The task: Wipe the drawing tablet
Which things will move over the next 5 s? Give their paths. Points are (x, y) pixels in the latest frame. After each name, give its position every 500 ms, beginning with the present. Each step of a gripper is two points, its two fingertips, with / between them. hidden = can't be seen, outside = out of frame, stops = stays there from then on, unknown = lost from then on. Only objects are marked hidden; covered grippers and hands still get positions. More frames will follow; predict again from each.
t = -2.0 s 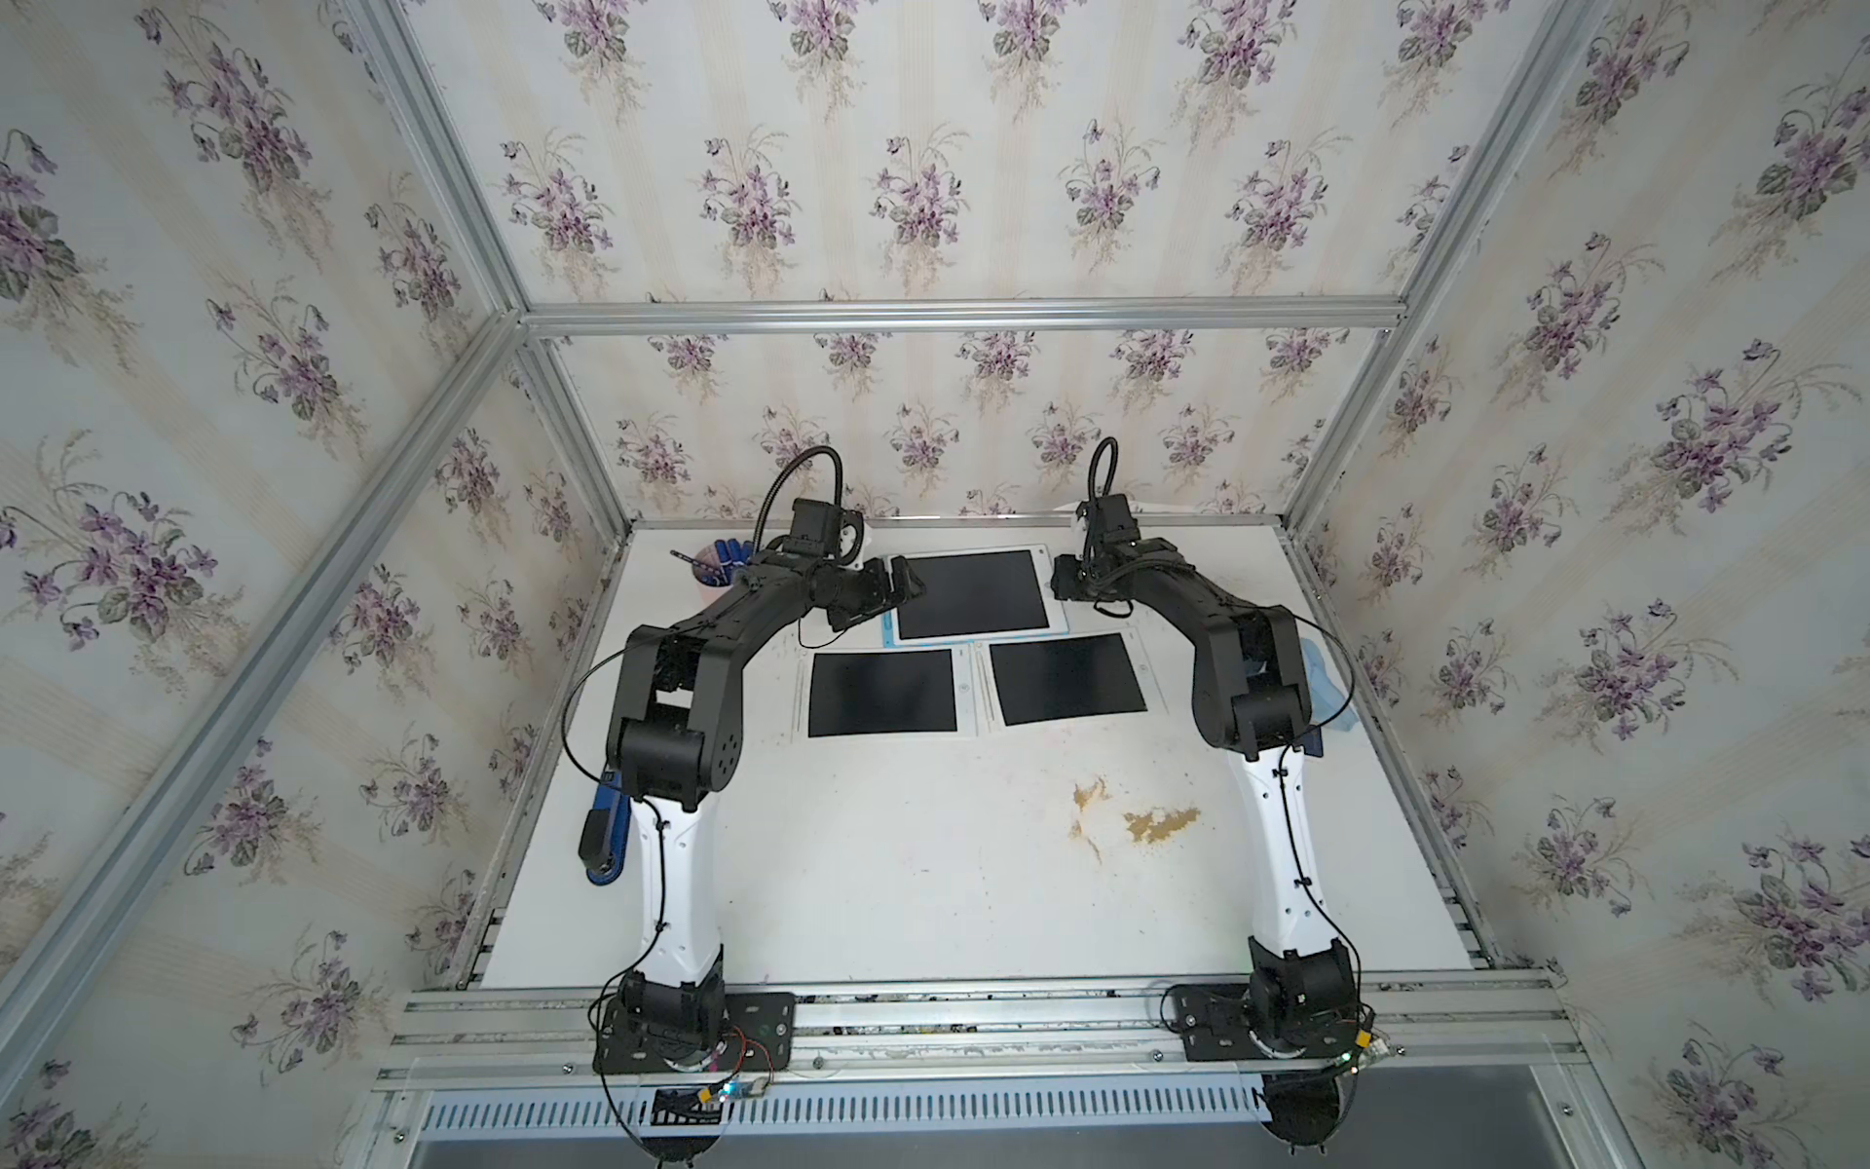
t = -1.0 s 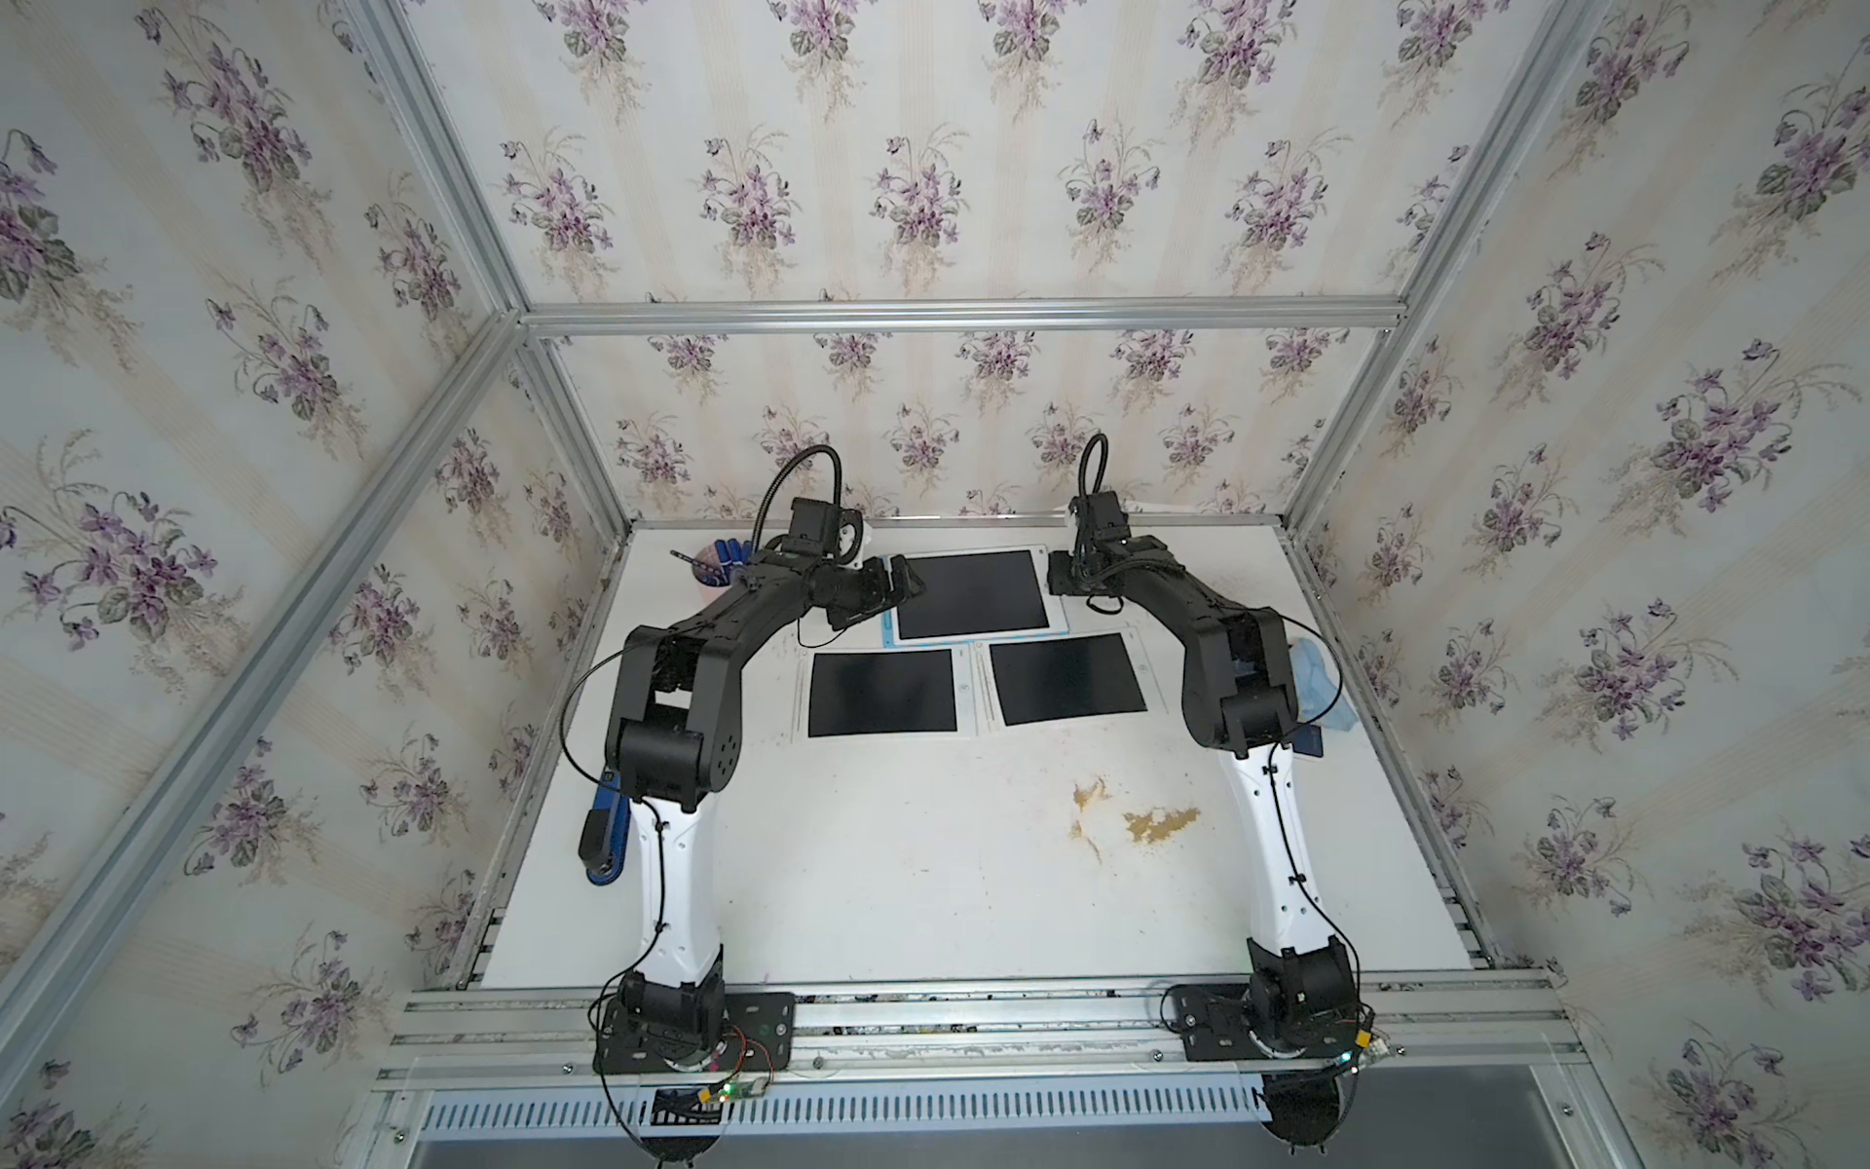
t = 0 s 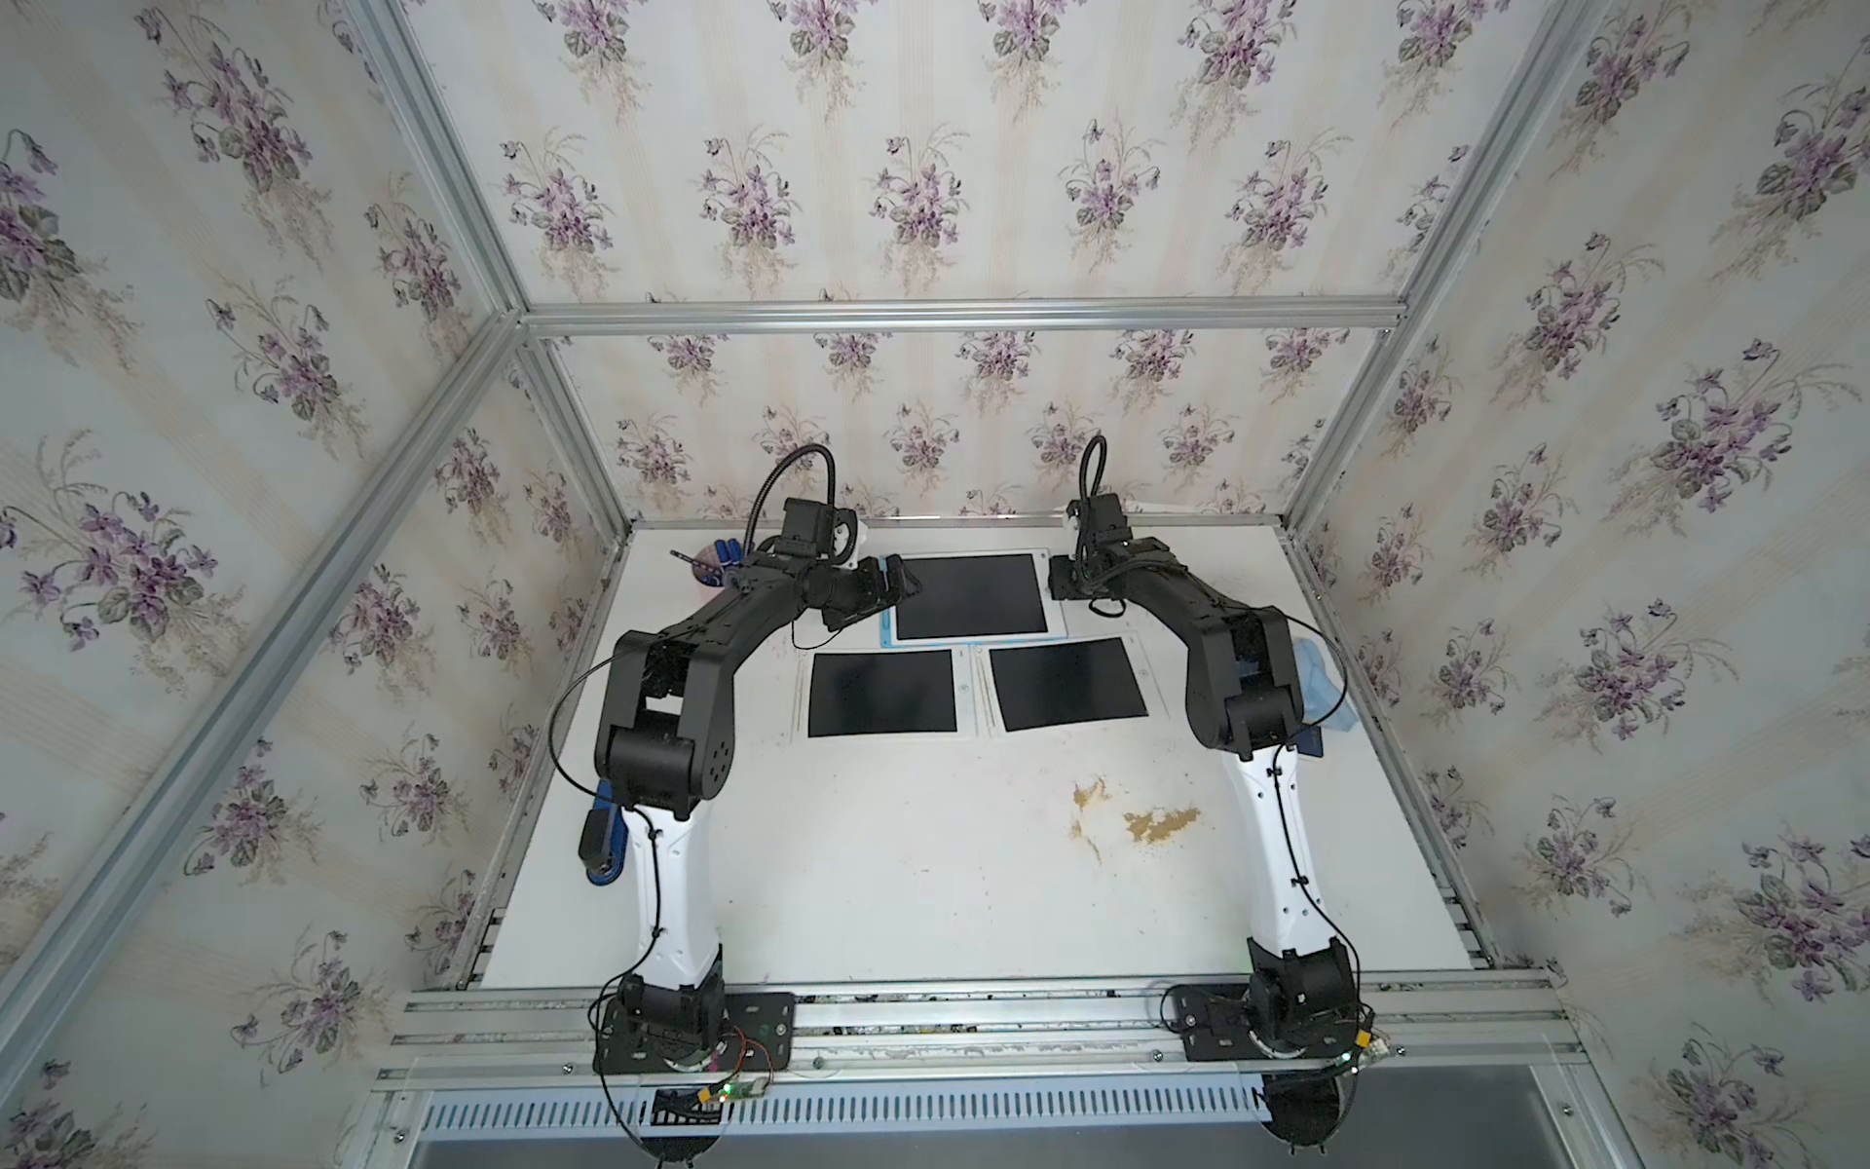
robot's right gripper: (1050, 589)/(1076, 587) (1051, 591)/(1074, 591) (1052, 587)/(1053, 587) (1049, 592)/(1050, 592) (1139, 600)/(1139, 600) (1179, 709)/(1180, 709) (1156, 683)/(1157, 683) (1150, 688)/(1151, 688) (1149, 688)/(1150, 689) (1127, 669)/(1128, 669) (948, 676)/(949, 676)

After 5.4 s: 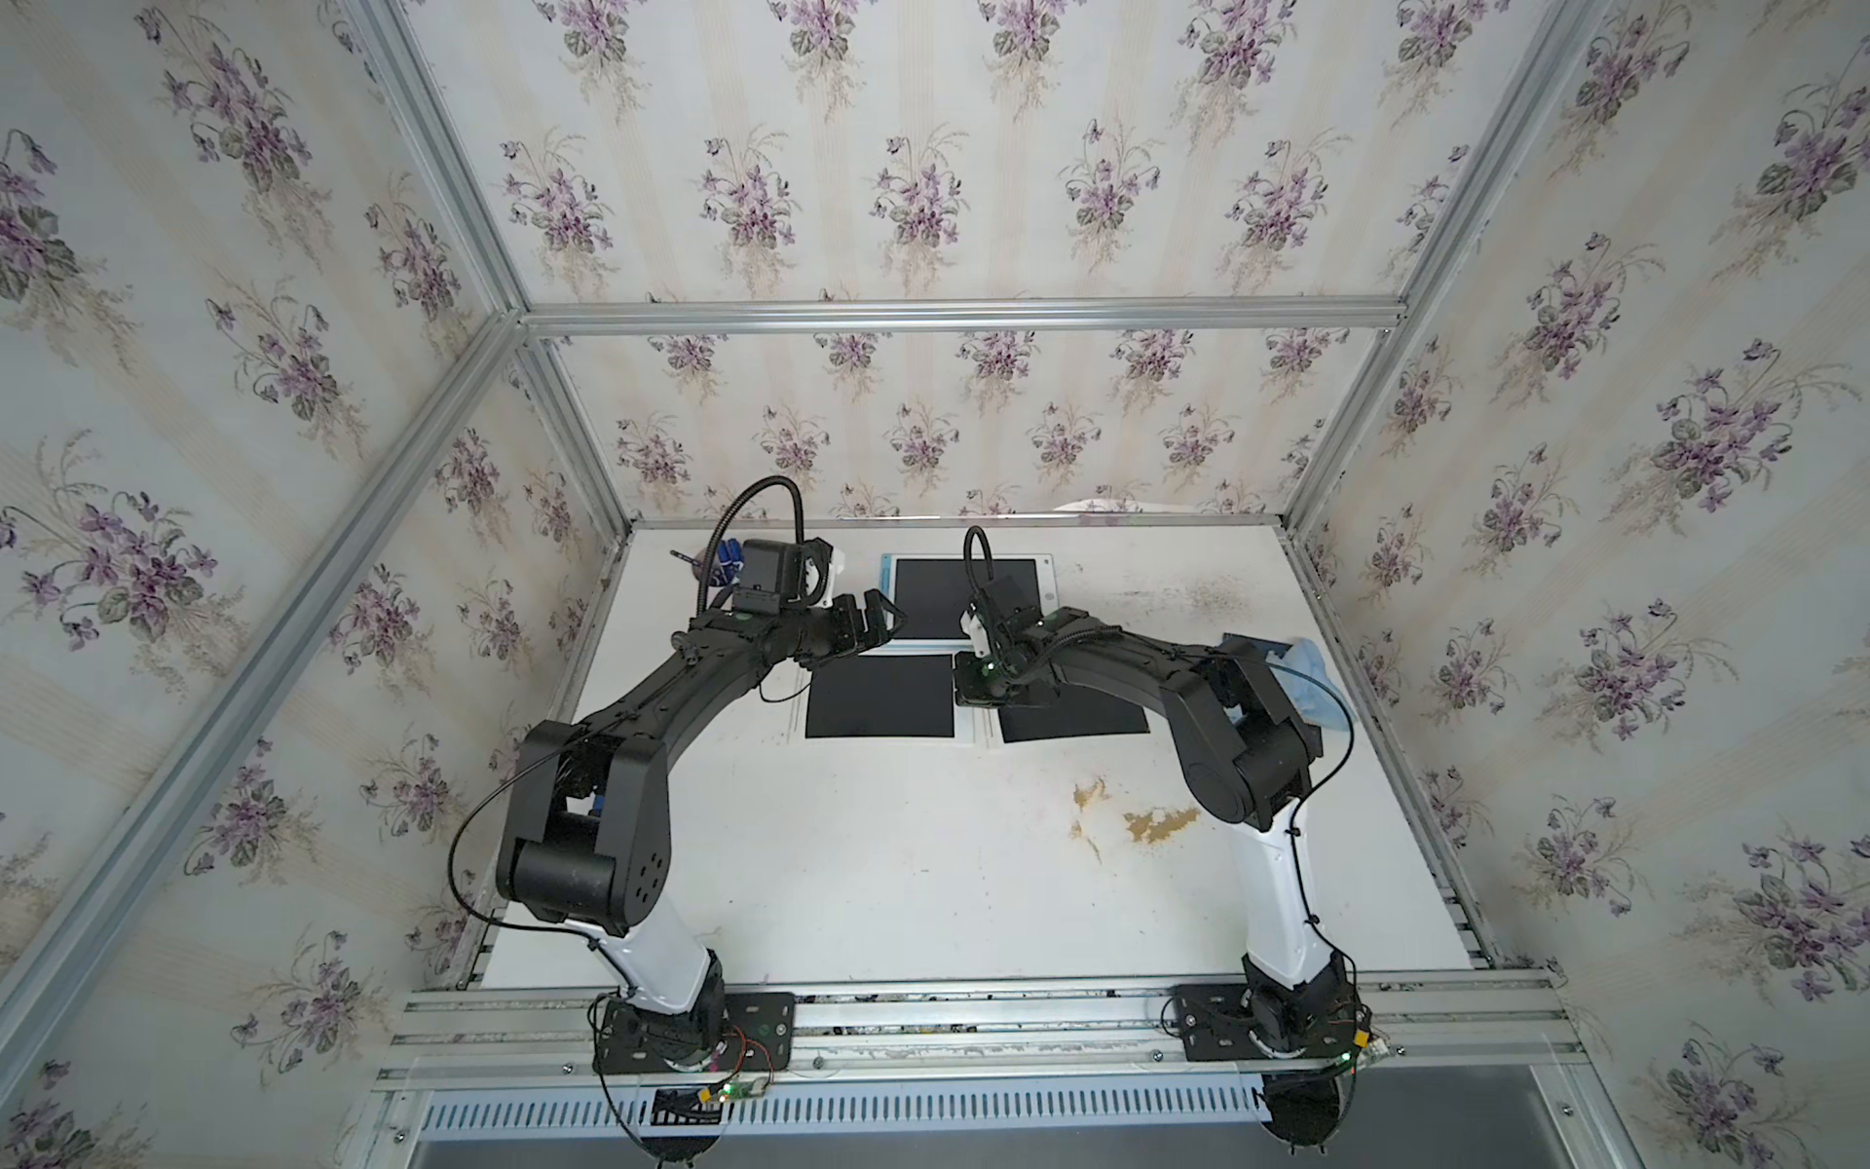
robot's left gripper: (856, 639)/(907, 620) (856, 637)/(906, 618) (853, 638)/(904, 618) (765, 641)/(830, 624) (724, 696)/(793, 674) (722, 725)/(790, 705) (717, 723)/(792, 722) (708, 733)/(786, 738) (708, 709)/(787, 717) (716, 713)/(792, 720) (726, 655)/(797, 663)
robot's right gripper: (957, 697)/(958, 697) (959, 681)/(960, 681) (968, 683)/(968, 683) (1148, 542)/(1198, 560) (1234, 659)/(1308, 695) (1215, 677)/(1291, 702) (1198, 658)/(1274, 676) (1195, 664)/(1272, 680) (1233, 680)/(1309, 703) (1198, 659)/(1271, 673) (1198, 660)/(1271, 675)

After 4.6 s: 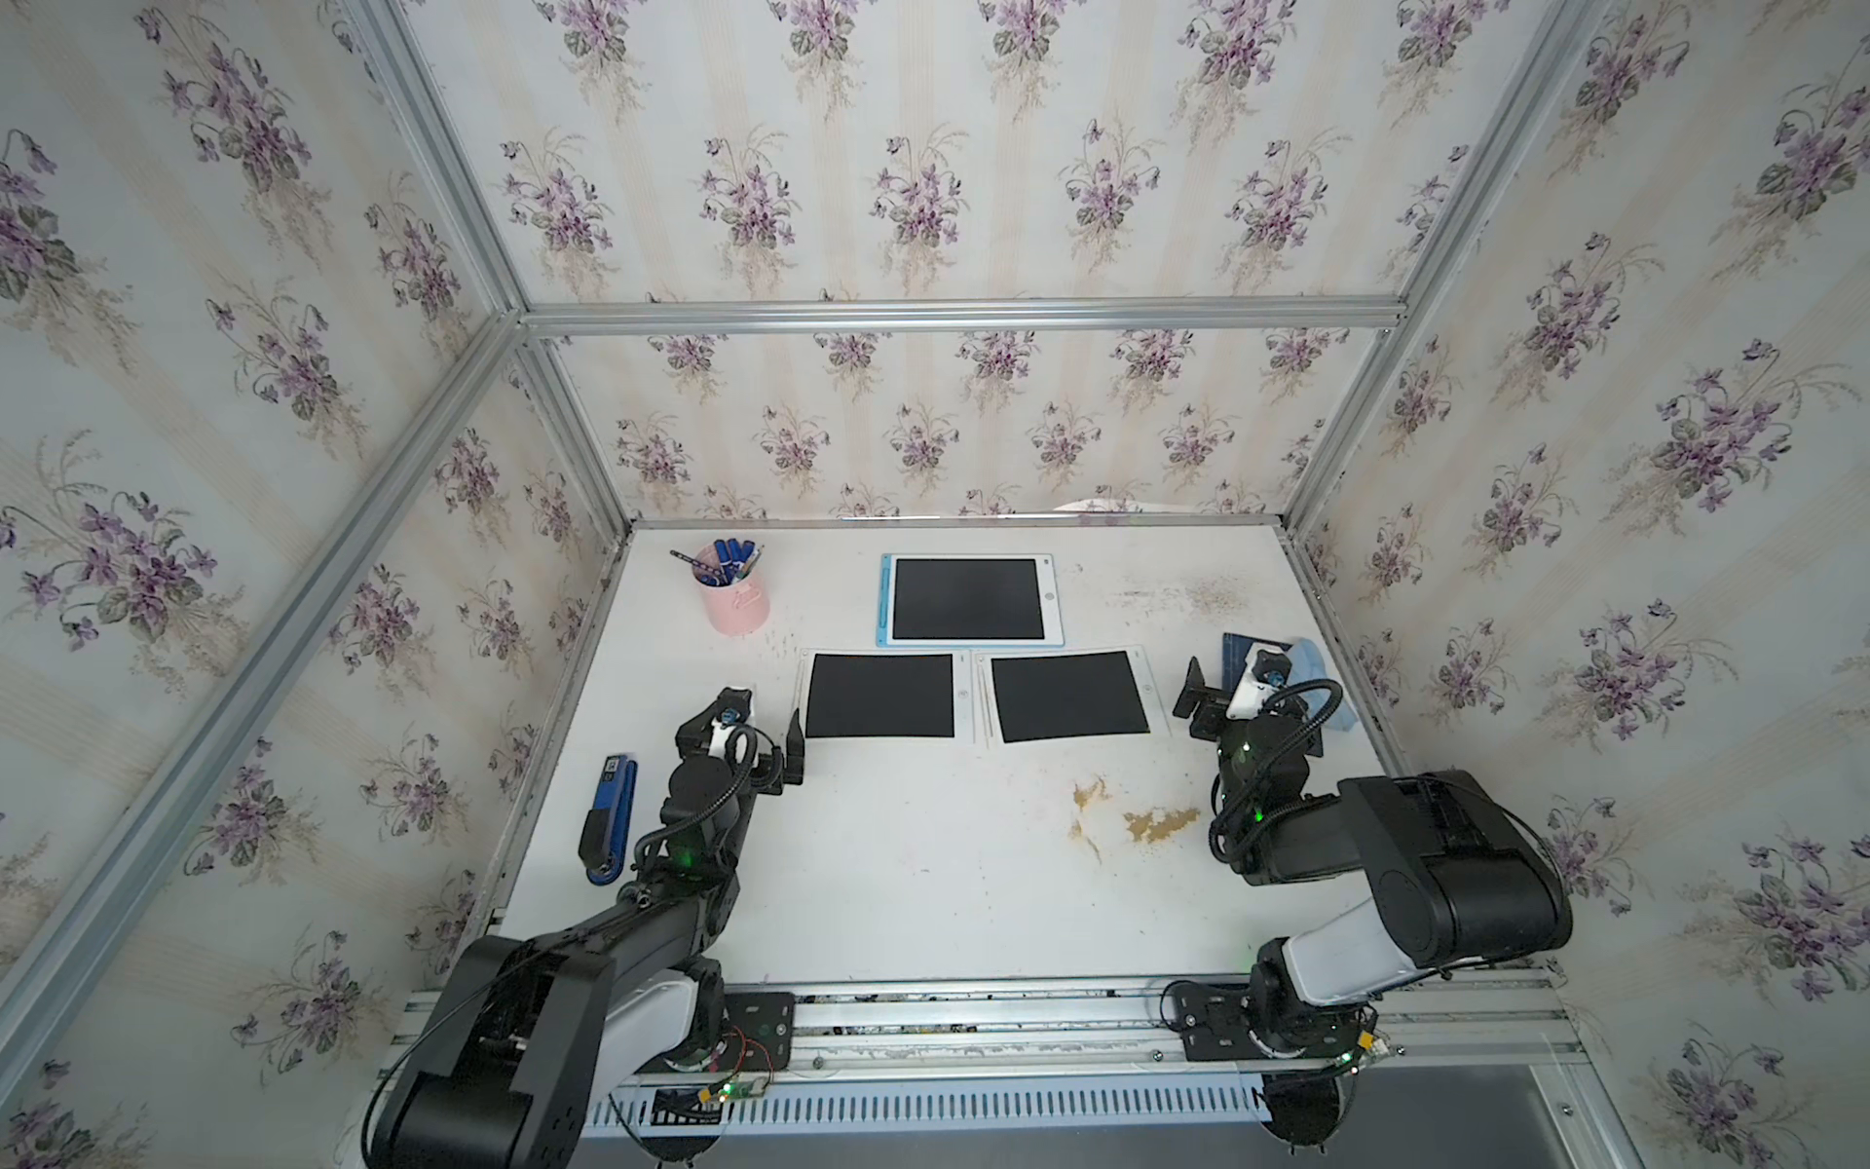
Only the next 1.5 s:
robot's left gripper: (721, 705)/(797, 713) (712, 645)/(783, 650) (740, 672)/(805, 682) (736, 670)/(802, 678)

